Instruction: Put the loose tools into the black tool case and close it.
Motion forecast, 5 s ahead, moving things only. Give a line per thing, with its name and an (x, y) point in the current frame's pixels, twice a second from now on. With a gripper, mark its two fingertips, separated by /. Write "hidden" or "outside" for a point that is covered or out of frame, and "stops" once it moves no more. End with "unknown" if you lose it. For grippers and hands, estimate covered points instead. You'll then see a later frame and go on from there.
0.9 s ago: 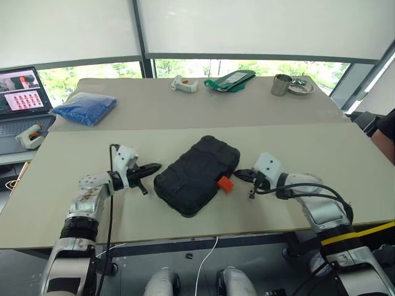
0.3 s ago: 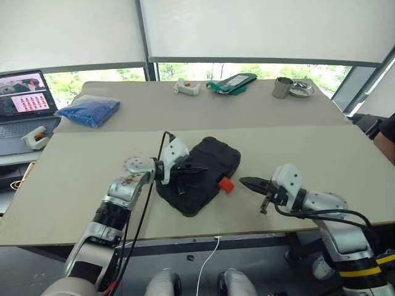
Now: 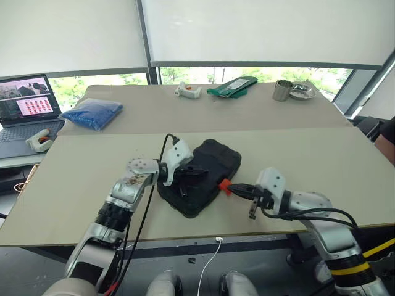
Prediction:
right gripper: (227, 186)/(227, 188) (221, 193)/(221, 195) (222, 190)/(222, 192) (220, 182)/(220, 184) (225, 189)/(225, 190) (222, 191)/(222, 193) (221, 188)/(221, 190) (221, 183)/(221, 185) (222, 191)/(222, 193) (220, 193)/(220, 195) (217, 190)/(217, 192)

